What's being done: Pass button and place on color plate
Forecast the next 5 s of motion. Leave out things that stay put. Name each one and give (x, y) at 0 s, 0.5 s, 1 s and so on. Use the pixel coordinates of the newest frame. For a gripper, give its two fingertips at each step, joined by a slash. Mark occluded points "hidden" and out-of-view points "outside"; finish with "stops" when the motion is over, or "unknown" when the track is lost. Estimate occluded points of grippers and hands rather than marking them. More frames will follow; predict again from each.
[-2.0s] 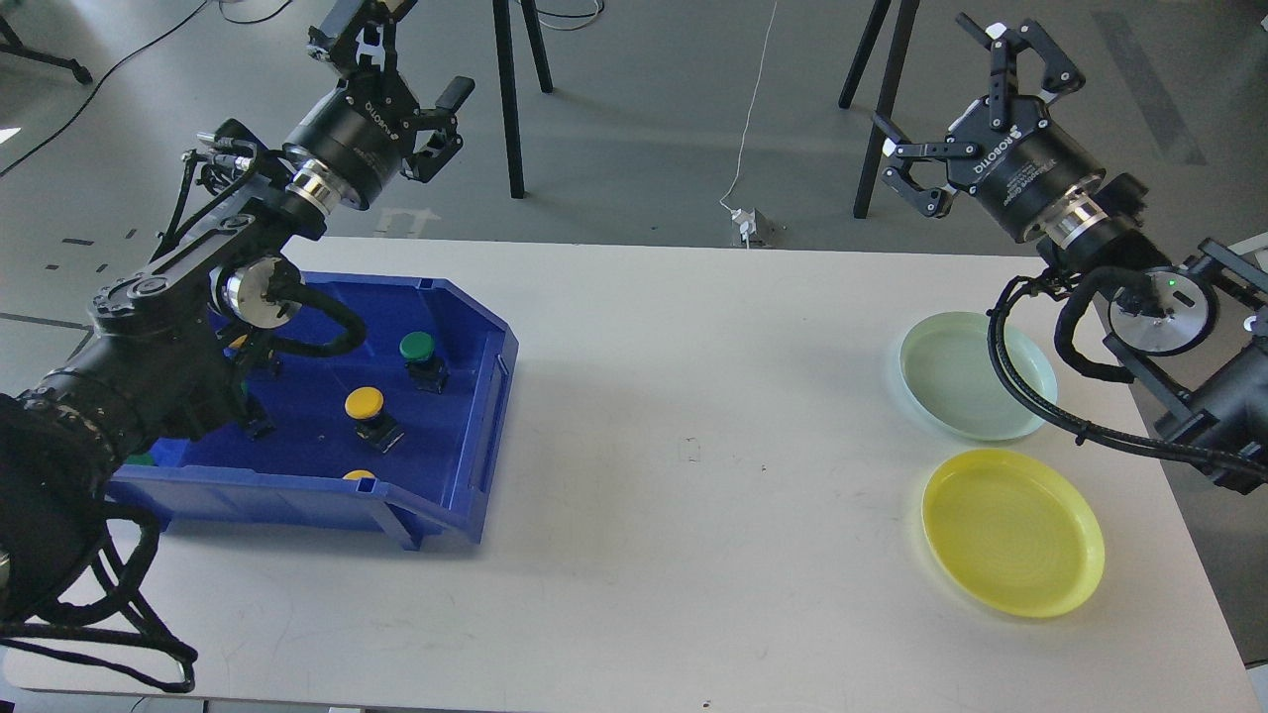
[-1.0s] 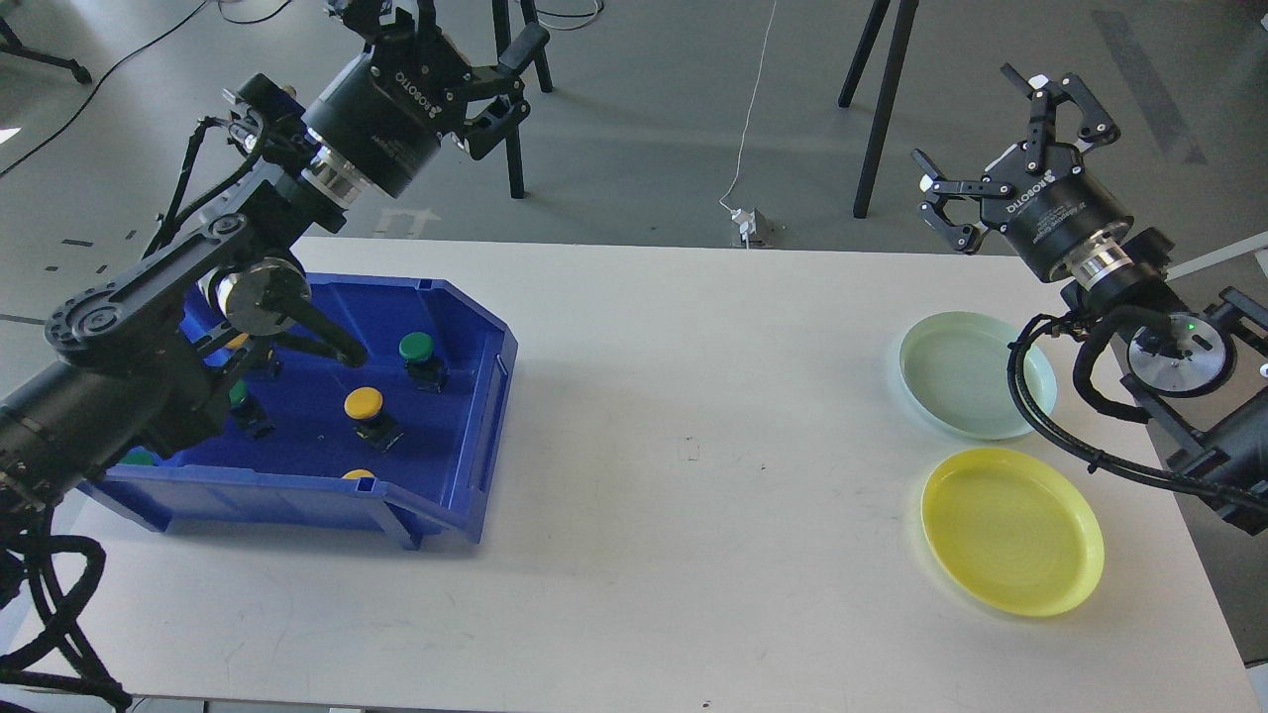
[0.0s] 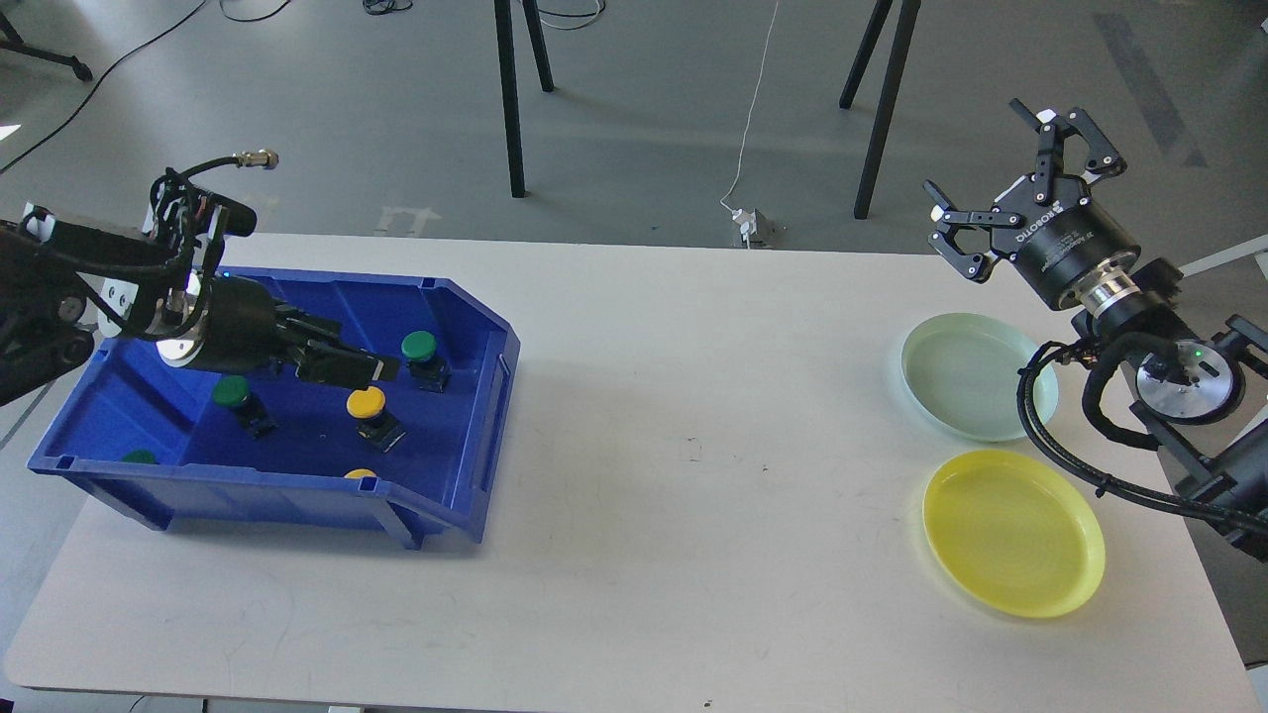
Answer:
yellow push button: (373, 416) (373, 416) (373, 416) (373, 416) (373, 416) (374, 418) (374, 414) (373, 370) (382, 336) (527, 234) (612, 181)
robot's left gripper: (379, 381)/(322, 353) (384, 405)/(325, 380) (387, 412)/(327, 391) (396, 420)/(340, 401) (393, 416)/(358, 404) (384, 414)/(368, 409) (383, 405)/(369, 401) (371, 349)/(356, 347) (340, 314)/(328, 316) (539, 176)/(537, 192) (569, 154)/(573, 174)
robot's right gripper: (1012, 108)/(931, 181) (1016, 122)/(936, 193) (1017, 135)/(939, 205) (1018, 142)/(940, 212) (1020, 149)/(943, 218) (1020, 154)/(943, 223) (1020, 162)/(943, 230) (1022, 162)/(945, 229) (1027, 161)/(949, 229) (1034, 62)/(955, 147) (786, 110)/(736, 195)

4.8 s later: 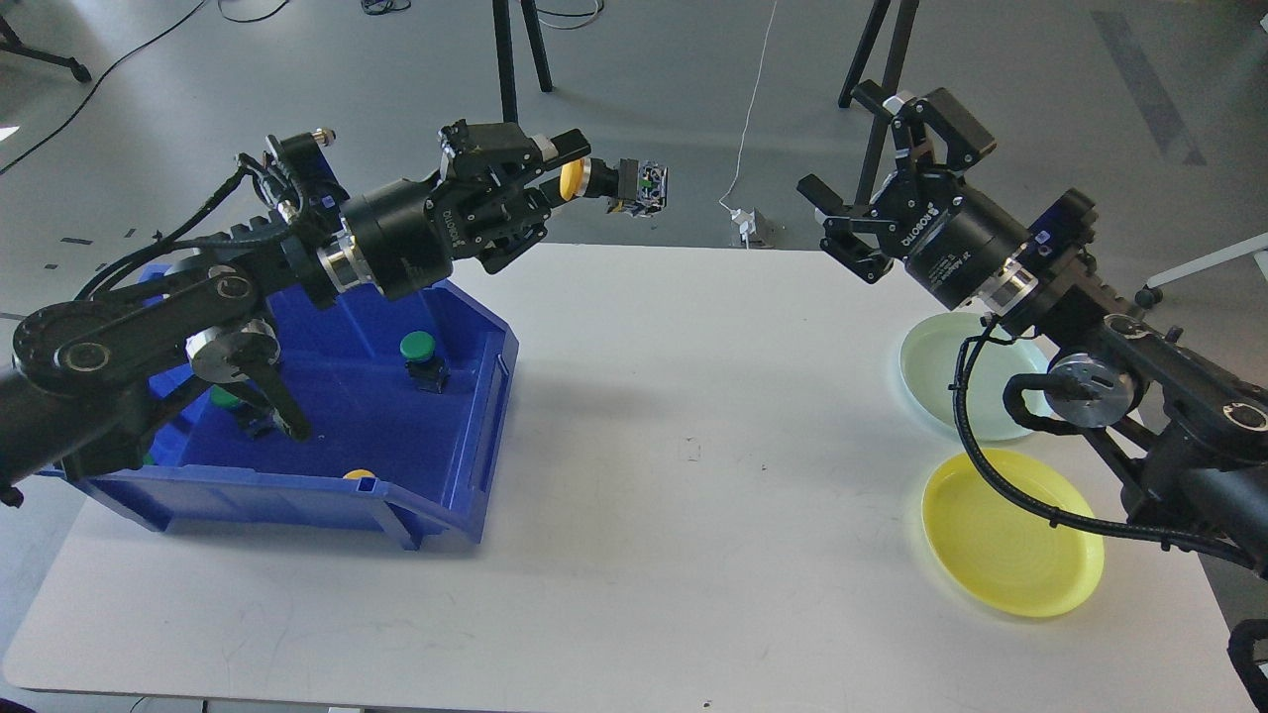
yellow push button: (612, 184) (611, 175) (610, 168) (610, 168) (610, 168) (610, 170) (612, 173) (614, 181) (691, 188) (831, 214) (1024, 297)
robot's left gripper: (580, 165)/(581, 184) (577, 155)/(581, 175) (577, 156)/(581, 176) (577, 156)/(581, 177) (577, 157)/(581, 177) (577, 157)/(581, 177) (581, 160)/(585, 181) (574, 145)/(585, 203) (569, 141)/(581, 203) stops
robot's right gripper: (841, 93)/(790, 179) (691, 136)/(642, 219) (650, 109)/(602, 194) (642, 106)/(603, 176) (633, 117)/(599, 182) (608, 138)/(590, 177) (603, 149)/(600, 155) (607, 151)/(605, 155) (667, 141)/(666, 142) (745, 163)/(745, 163) (1041, 244)/(1041, 244)

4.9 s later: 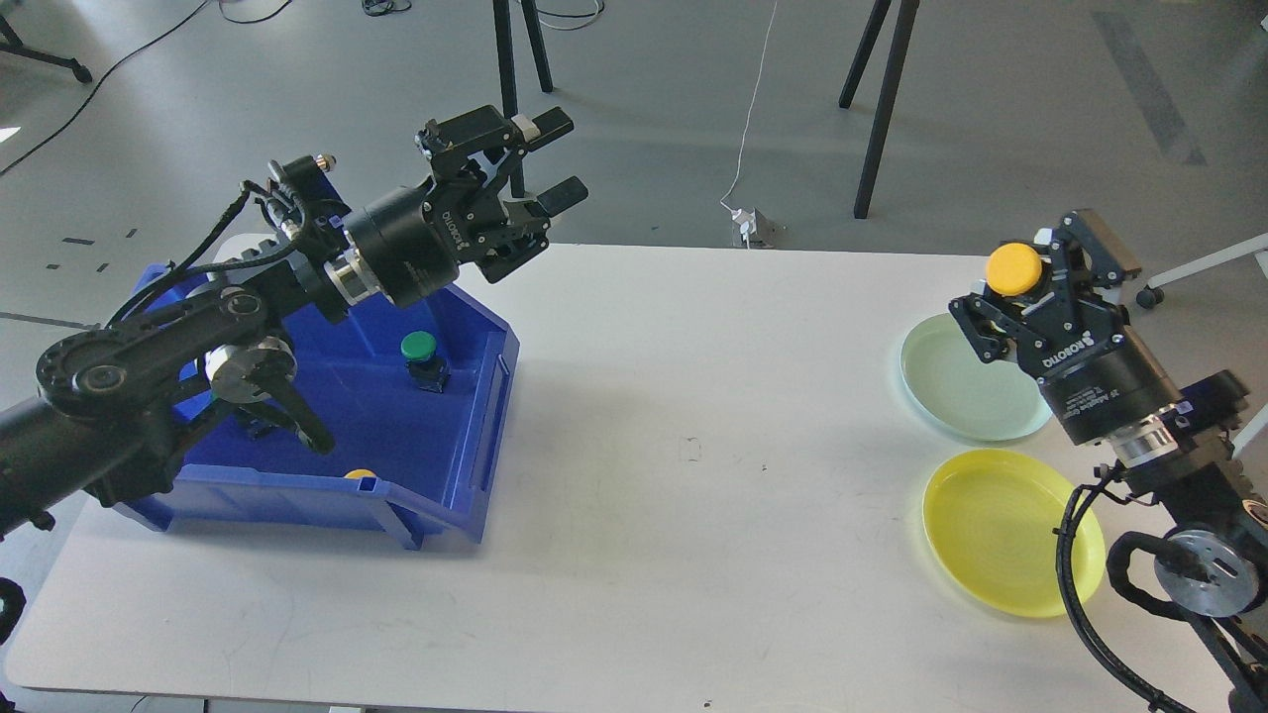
yellow push button: (1018, 275) (1049, 398) (1077, 513) (1067, 512) (1042, 478) (1029, 463) stops
robot's left gripper: (566, 138)/(579, 201) (566, 138)/(579, 201) (566, 138)/(579, 201) (566, 138)/(579, 201) (565, 137)/(579, 202) (471, 92)/(493, 162) (210, 119)/(227, 187) (254, 303)/(196, 300) (267, 381)/(207, 365) (246, 399)/(183, 389) (240, 409)/(176, 401)
robot's right gripper: (989, 221)/(988, 221) (1112, 386)/(1112, 386) (1053, 459)/(1043, 469) (1052, 453)/(1024, 482) (1062, 428)/(1002, 485) (1020, 229)/(941, 297) (969, 61)/(875, 141) (971, 81)/(879, 159) (975, 98)/(884, 174) (974, 113)/(885, 188) (976, 116)/(887, 190)

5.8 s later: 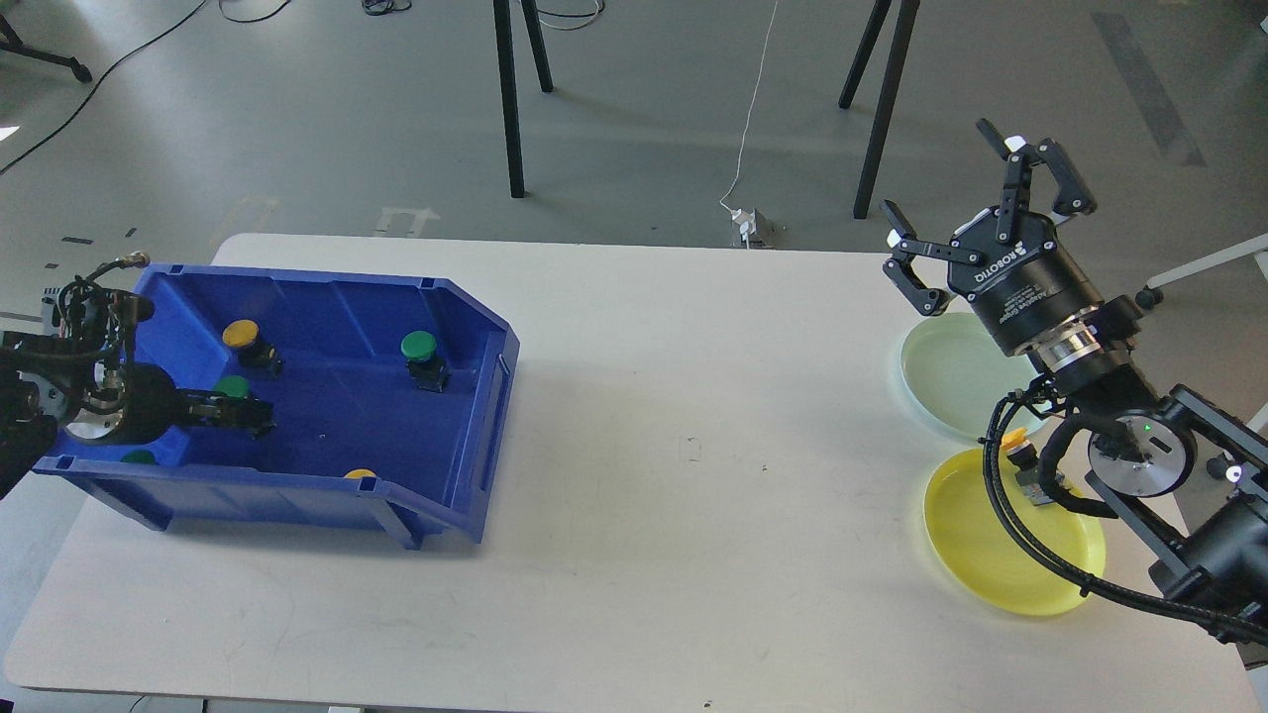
green push button: (242, 406) (242, 406) (245, 406) (249, 404) (291, 357) (412, 254) (548, 238) (585, 252) stops
robot's left gripper: (256, 416)/(193, 412) (263, 405)/(201, 401) (254, 403)/(214, 401) (240, 396)/(233, 396) (235, 348)/(228, 347) (335, 239)/(330, 242) (545, 224)/(543, 229) (563, 243)/(561, 248) stops
robot's right gripper: (980, 125)/(890, 198) (990, 127)/(898, 199) (990, 130)/(899, 202) (990, 136)/(899, 207) (994, 142)/(903, 212) (958, 146)/(877, 226) (790, 245)/(732, 328) (674, 229)/(626, 317) (622, 213)/(577, 297) (595, 245)/(593, 250) (598, 246)/(597, 248)

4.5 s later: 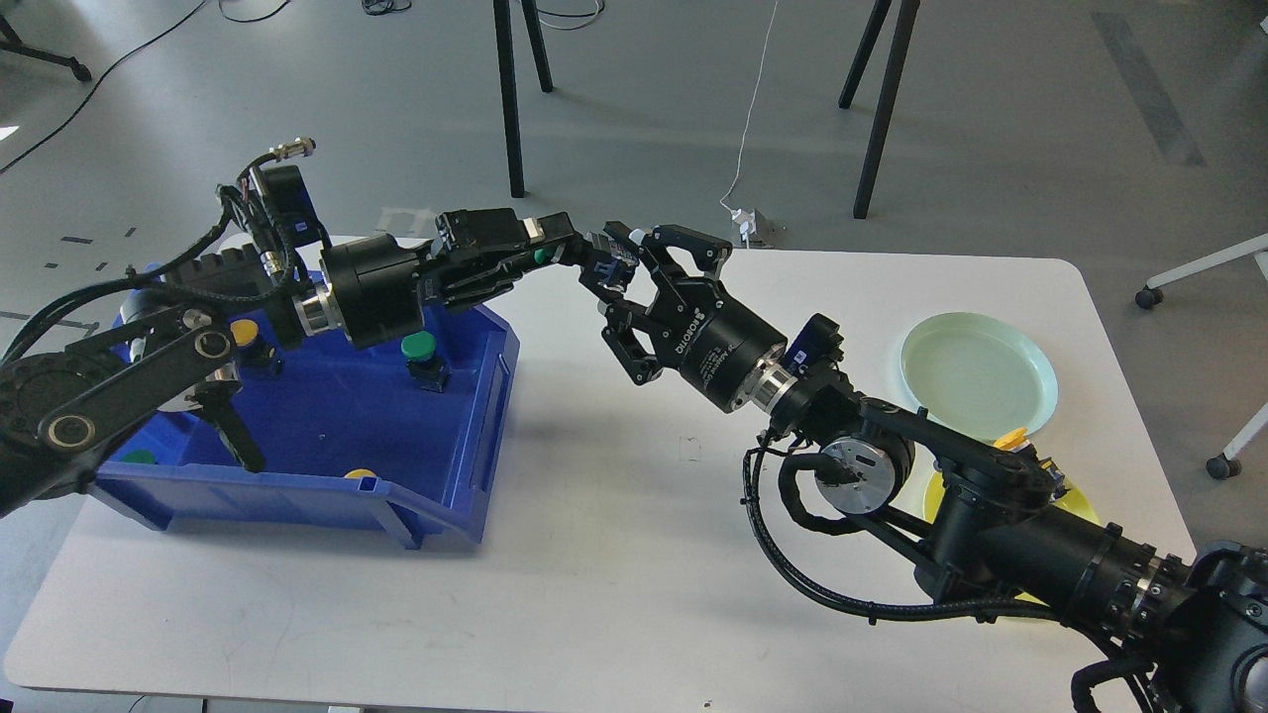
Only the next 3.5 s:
green push button: (586, 257) (584, 259) (584, 259) (885, 239) (936, 320) (976, 345) (1006, 352) (1014, 376)
robot's left gripper: (561, 246)/(559, 251) (561, 237)/(553, 258) (559, 222)/(545, 266) (552, 215)/(540, 263) (552, 215)/(540, 263) (548, 211)/(537, 260) stops
robot's right gripper: (596, 245)/(594, 249) (598, 246)/(597, 248) (601, 246)/(601, 247) (919, 219)/(918, 220) (964, 325)/(964, 325) (1018, 336)/(1018, 337) (1055, 334)/(1049, 360) (1081, 329)/(1063, 382)

